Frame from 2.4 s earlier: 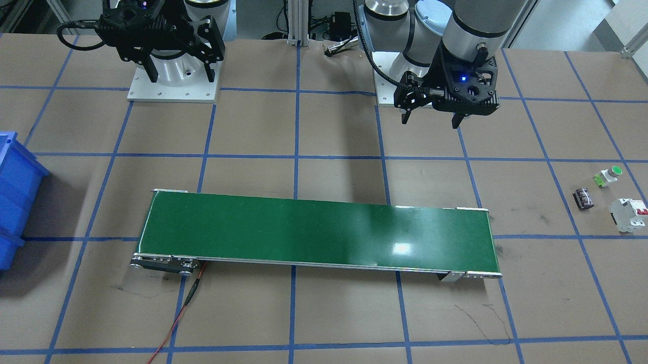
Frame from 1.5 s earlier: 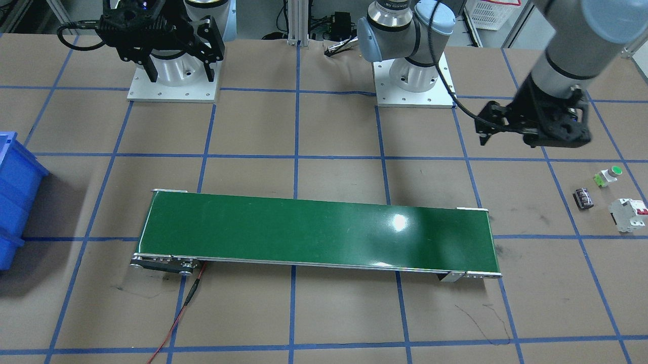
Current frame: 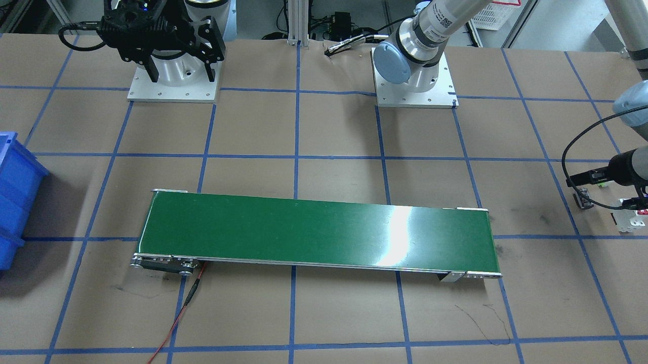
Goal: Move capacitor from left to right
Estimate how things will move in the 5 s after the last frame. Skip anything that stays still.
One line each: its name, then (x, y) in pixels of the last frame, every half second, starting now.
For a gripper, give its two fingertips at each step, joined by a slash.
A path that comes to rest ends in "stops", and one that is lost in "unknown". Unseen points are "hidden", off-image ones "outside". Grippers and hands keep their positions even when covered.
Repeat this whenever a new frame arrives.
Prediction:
small dark cylindrical capacitor: (583, 199) (583, 199) (583, 199) (583, 199) (583, 199) (587, 200) (574, 207) (511, 229) (480, 242) stops
robot's left gripper: (598, 179)/(568, 185) (599, 182)/(568, 188) (597, 185)/(567, 190) (592, 193)/(562, 196) (589, 194)/(566, 194) (585, 194)/(573, 193) (586, 203)/(573, 201) (511, 231)/(497, 228) (478, 237)/(464, 233) stops

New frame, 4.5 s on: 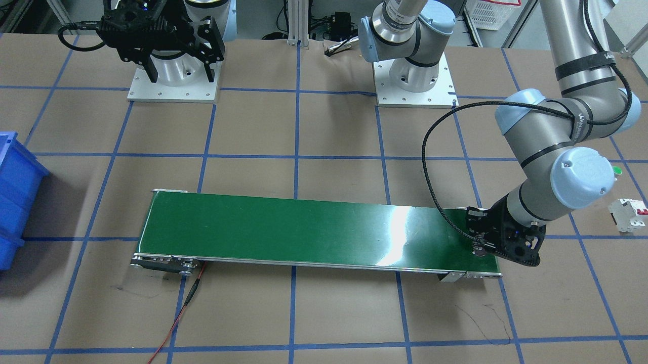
small dark cylindrical capacitor: (479, 244) (476, 242) (473, 240) (452, 239) (431, 238) (414, 237) (396, 236) (379, 236) (360, 235) (341, 233) (323, 232)
robot's left gripper: (483, 238)/(470, 234) (482, 235)/(467, 232) (503, 213)/(464, 207) (520, 167)/(476, 162) (536, 130)/(488, 129) (545, 109)/(497, 112) (534, 107)/(487, 111) (524, 96)/(478, 101) (524, 95)/(479, 100) (522, 92)/(476, 97) (527, 92)/(481, 98)
robot's right gripper: (208, 78)/(156, 78) (207, 79)/(154, 78) (206, 79)/(153, 79) (206, 79)/(153, 79) (208, 106)/(156, 105) (213, 181)/(167, 180) (218, 200)/(176, 199) (219, 204)/(178, 207) (222, 207)/(181, 211) stops

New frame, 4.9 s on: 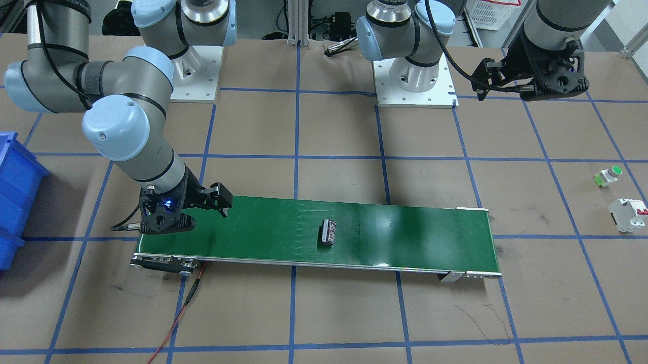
small dark cylindrical capacitor: (327, 233) (311, 232) (293, 230) (275, 229) (255, 231) hidden hidden hidden hidden hidden hidden
robot's left gripper: (526, 92)/(480, 97) (530, 93)/(484, 99) (530, 96)/(484, 102) (530, 98)/(484, 104) (531, 100)/(486, 106) (534, 102)/(488, 109) (535, 102)/(488, 108) (535, 102)/(488, 108) (535, 102)/(489, 108) (537, 107)/(490, 114) (540, 112)/(493, 119)
robot's right gripper: (221, 211)/(181, 216) (221, 212)/(181, 216) (223, 215)/(183, 216) (240, 216)/(202, 213) (253, 220)/(215, 216) (250, 224)/(211, 219) (236, 224)/(201, 222) (203, 222)/(188, 222) (124, 210)/(106, 210) outside outside

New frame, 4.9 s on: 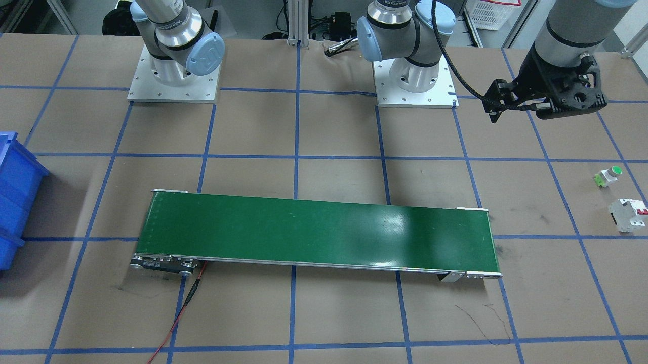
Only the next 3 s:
robot's left gripper: (540, 112)/(493, 119) (540, 114)/(493, 121) (539, 115)/(492, 122) (537, 120)/(491, 127) (536, 121)/(490, 128) (525, 128)/(482, 137) (524, 129)/(481, 138)
robot's right gripper: outside outside outside outside (47, 136)/outside (156, 120)/(103, 119) (174, 114)/(121, 113)

